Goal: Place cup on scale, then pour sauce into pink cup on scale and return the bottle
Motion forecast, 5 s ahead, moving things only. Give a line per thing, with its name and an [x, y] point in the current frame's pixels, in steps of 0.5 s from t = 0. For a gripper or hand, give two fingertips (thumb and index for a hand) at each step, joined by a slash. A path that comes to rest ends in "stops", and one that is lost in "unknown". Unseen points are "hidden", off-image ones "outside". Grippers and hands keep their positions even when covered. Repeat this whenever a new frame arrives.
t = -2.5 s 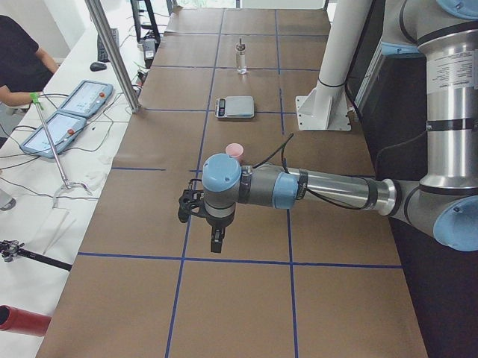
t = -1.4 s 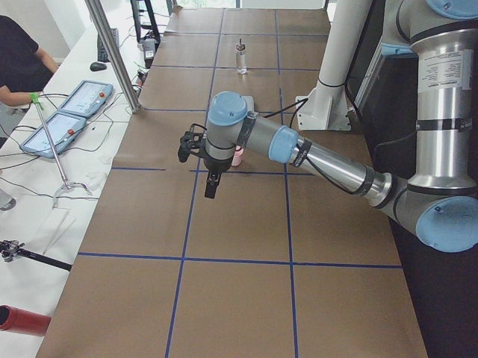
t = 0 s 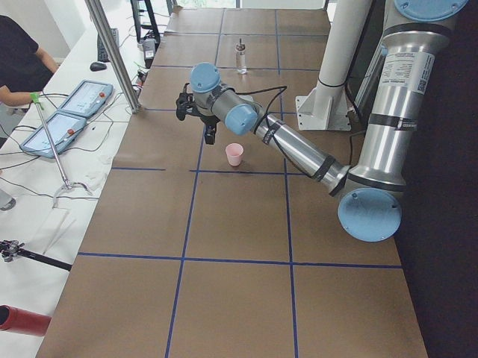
pink cup: [235, 154] [235, 154] [235, 154] [235, 154] [235, 154] [235, 154] [235, 134] [235, 114] [234, 100] stops
robot's left gripper: [213, 142]/[216, 121] [227, 148]/[225, 131] [235, 158]/[231, 142] [236, 165]/[233, 150] [239, 167]/[235, 153] [239, 166]/[236, 155] [239, 153]/[239, 153] [240, 122]/[240, 122] [238, 100]/[238, 100] [244, 99]/[244, 99] [244, 99]/[243, 99]

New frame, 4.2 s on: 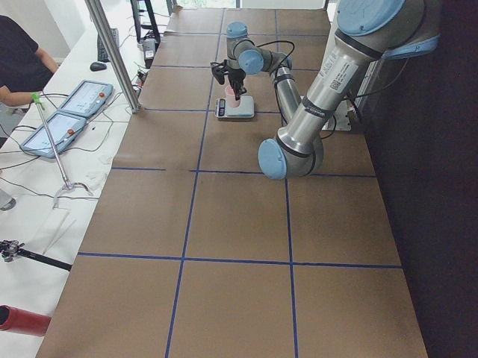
hand on the left: [37, 95]/[39, 99] [37, 95]/[39, 99] [37, 95]/[39, 99] [37, 95]/[39, 99] outside outside [46, 57]/[52, 63] stops
hand on the right: outside outside outside outside outside [24, 78]/[26, 85] [4, 78]/[5, 86] [1, 78]/[2, 85] stops
robot's left gripper: [241, 98]/[240, 98] [244, 99]/[244, 99] [243, 99]/[243, 99] [243, 101]/[241, 98] [248, 95]/[241, 86] [244, 89]/[237, 77] [237, 94]/[231, 80] [227, 105]/[223, 90] [222, 121]/[223, 106] [218, 150]/[224, 135] [218, 172]/[227, 157]
robot's right gripper: outside outside outside outside outside outside [251, 7]/[253, 2] [259, 36]/[261, 29] [261, 51]/[262, 44] [257, 55]/[257, 47] [255, 61]/[254, 53]

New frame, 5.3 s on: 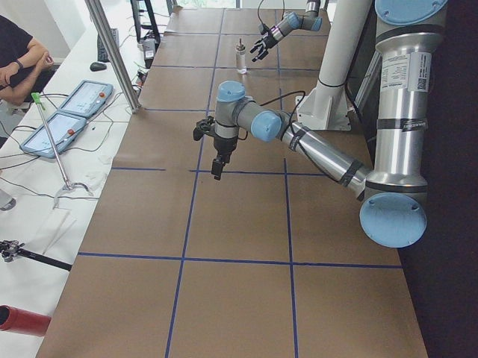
clear glass sauce bottle: [241, 58] [241, 58] [241, 58] [241, 58] [241, 58] [240, 57] [237, 52] [234, 48] [231, 47] stops
hand on the right: [1, 78]/[1, 85] [1, 78]/[1, 86] [1, 78]/[1, 86] [1, 79]/[1, 86] [1, 79]/[1, 87] [1, 80]/[1, 87] [1, 80]/[1, 87] [1, 80]/[2, 87] [9, 80]/[10, 88] [16, 81]/[18, 89] [20, 81]/[22, 89]
robot's left gripper: [218, 180]/[227, 165] [217, 183]/[226, 167] [216, 183]/[225, 167] [215, 182]/[224, 166] [215, 181]/[223, 165] [214, 180]/[223, 165] [214, 180]/[223, 164] [214, 180]/[222, 164] [210, 188]/[222, 172] [200, 227]/[216, 208] [201, 248]/[215, 227]
robot's right gripper: [254, 61]/[252, 53] [251, 61]/[249, 52] [247, 62]/[246, 53] [246, 61]/[244, 52] [243, 65]/[241, 56] [241, 65]/[239, 57] [237, 62]/[236, 56] [233, 55]/[231, 48] [228, 54]/[226, 46] [224, 53]/[221, 44] [222, 54]/[220, 43]

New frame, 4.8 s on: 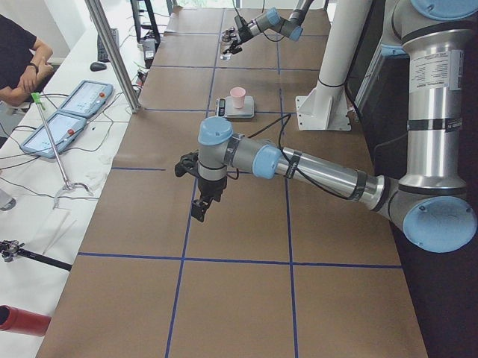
clear glass sauce bottle: [226, 46] [229, 51] [231, 57] [230, 64] [228, 60] stops
robot's left gripper: [200, 241]/[215, 220] [200, 251]/[214, 230] [197, 254]/[212, 233] [197, 257]/[211, 235] [196, 259]/[210, 237] [196, 262]/[210, 240] [193, 265]/[207, 243] [192, 266]/[206, 243] [193, 266]/[207, 243] [191, 265]/[205, 242] [190, 263]/[204, 240]
robot's right gripper: [221, 52]/[218, 42] [226, 59]/[223, 47] [229, 69]/[227, 57] [227, 73]/[225, 61] [225, 68]/[223, 56] [224, 63]/[222, 53] [224, 61]/[222, 52] [223, 59]/[222, 51] [224, 58]/[223, 49] [225, 59]/[225, 50] [226, 62]/[225, 51]

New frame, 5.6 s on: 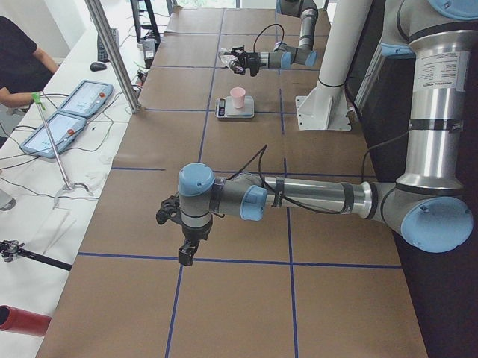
clear glass sauce bottle: [230, 60] [231, 60] [234, 57] [231, 53] [226, 48] [226, 46] [227, 44] [231, 48] [234, 51] [235, 53] [237, 54]
robot's left gripper: [189, 262]/[204, 240] [188, 260]/[203, 237] [185, 258]/[200, 235] [182, 255]/[198, 233] [180, 252]/[195, 230] stops
robot's right gripper: [227, 66]/[225, 55] [228, 68]/[226, 56] [232, 66]/[229, 55] [231, 61]/[229, 52] [223, 54]/[224, 48] [223, 53]/[226, 48] [224, 49]/[228, 44] [228, 54]/[232, 48] [231, 55]/[234, 50] [233, 59]/[236, 53] [234, 59]/[237, 54]

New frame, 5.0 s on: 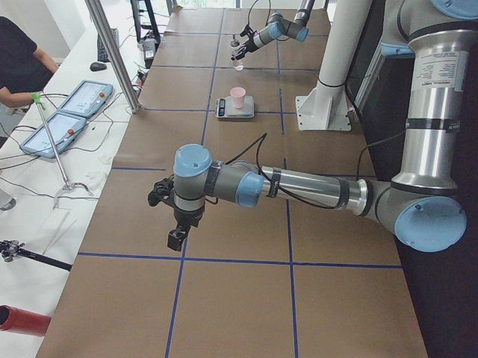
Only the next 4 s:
robot's right gripper: [234, 59]/[237, 54] [234, 60]/[237, 54] [234, 60]/[237, 54] [234, 60]/[238, 52] [237, 62]/[241, 54] [241, 63]/[245, 55] [243, 61]/[247, 53] [247, 60]/[250, 51] [257, 60]/[260, 51]

